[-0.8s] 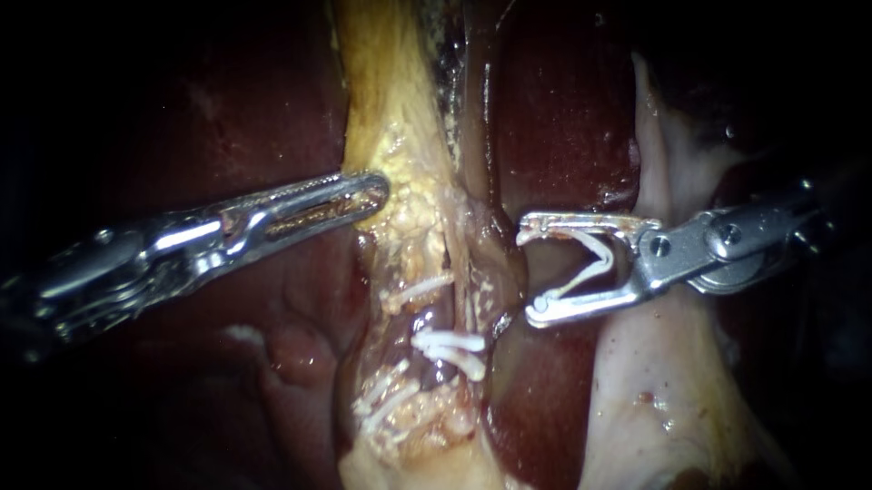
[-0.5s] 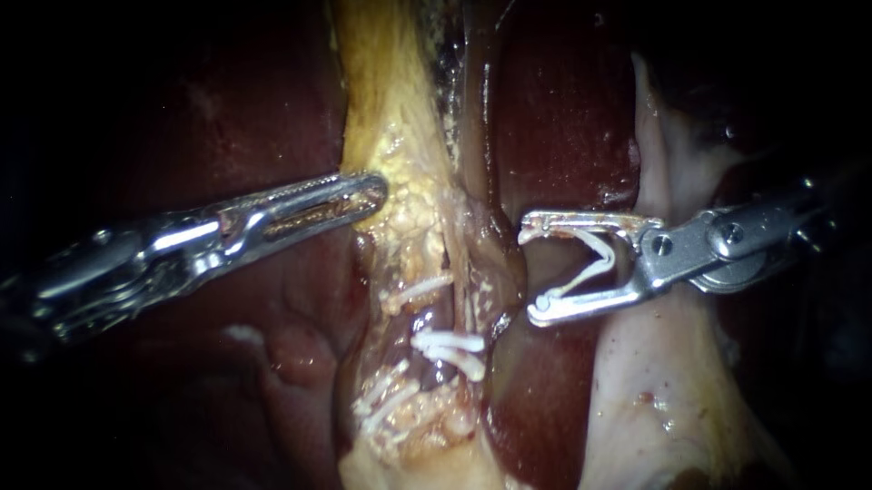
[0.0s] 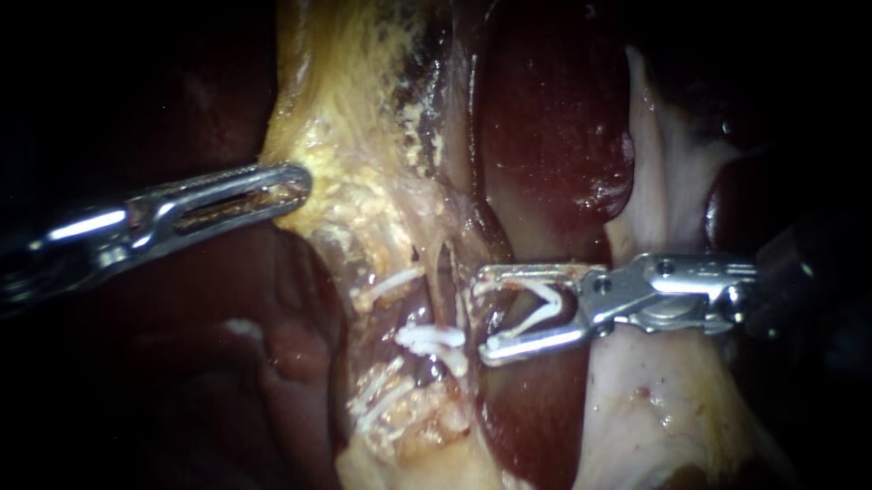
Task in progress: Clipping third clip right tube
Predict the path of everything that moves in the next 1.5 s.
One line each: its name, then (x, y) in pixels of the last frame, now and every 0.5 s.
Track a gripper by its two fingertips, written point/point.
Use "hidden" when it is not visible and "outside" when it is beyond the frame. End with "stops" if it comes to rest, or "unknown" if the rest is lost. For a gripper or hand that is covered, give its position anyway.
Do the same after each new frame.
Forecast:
white surgical clip: (523, 308) (463, 310) (439, 327) (432, 316)
right gripper: (477, 274)/(484, 354) (428, 275)/(422, 341) (403, 299)/(408, 360) (387, 293)/(398, 341)

